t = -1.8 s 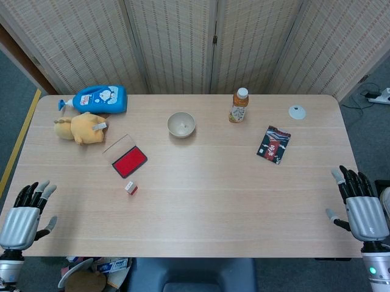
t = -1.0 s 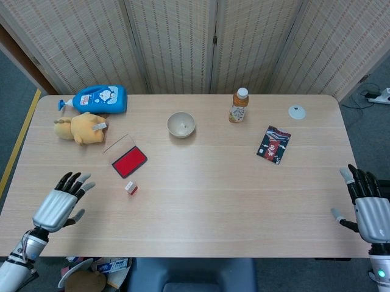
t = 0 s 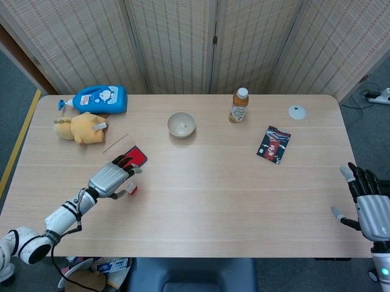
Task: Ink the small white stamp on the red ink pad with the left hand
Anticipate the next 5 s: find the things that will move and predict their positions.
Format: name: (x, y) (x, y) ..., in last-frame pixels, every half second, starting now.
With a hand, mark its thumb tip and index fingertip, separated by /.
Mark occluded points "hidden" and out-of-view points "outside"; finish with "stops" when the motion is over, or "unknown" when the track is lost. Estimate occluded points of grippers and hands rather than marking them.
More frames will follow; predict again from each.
small white stamp with red base: (131, 188) (131, 188) (131, 188) (131, 188) (131, 188) (131, 188) (129, 190) (129, 190) (133, 185) (137, 177) (138, 170)
left hand: (126, 191)/(141, 171) (126, 192)/(140, 173) (120, 193)/(134, 175) (122, 194)/(135, 178) (124, 195)/(135, 181) (125, 195)/(135, 182) (124, 194)/(133, 184) (124, 194)/(132, 184) (128, 188)/(137, 178) (132, 181)/(141, 171) (133, 175)/(143, 164)
right hand: (333, 207)/(341, 167) (335, 208)/(344, 168) (331, 210)/(339, 170) (331, 212)/(339, 171) (332, 212)/(339, 171) (332, 213)/(339, 172) (333, 212)/(340, 172) (333, 212)/(340, 172) (337, 209)/(346, 168) (342, 204)/(355, 163) (346, 200)/(360, 159)

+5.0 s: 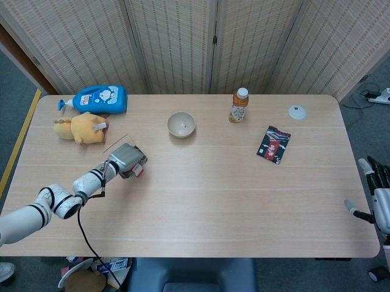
small white stamp with red base: (138, 170) (131, 164) (127, 161) (127, 162) (127, 163) (127, 165) (126, 171) (130, 179) (133, 182) stops
left hand: (133, 175)/(143, 164) (126, 169)/(136, 158) (122, 165)/(132, 154) (122, 167)/(133, 156) (122, 168)/(132, 157) (122, 170)/(133, 159) (122, 175)/(132, 165) (126, 183)/(135, 173) (129, 186)/(138, 176) stops
right hand: (346, 200)/(360, 159) (342, 197)/(357, 157) (341, 196)/(355, 156) (341, 196)/(355, 156) (341, 196)/(355, 156) (339, 198)/(351, 158) (332, 204)/(341, 163) (331, 210)/(339, 168) stops

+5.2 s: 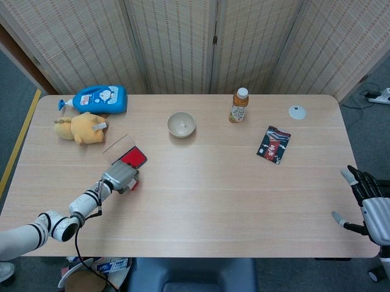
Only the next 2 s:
left hand: (128, 188)/(137, 178) (128, 187)/(139, 176) (125, 187)/(138, 170) (85, 194)/(92, 165) (38, 207)/(29, 174)

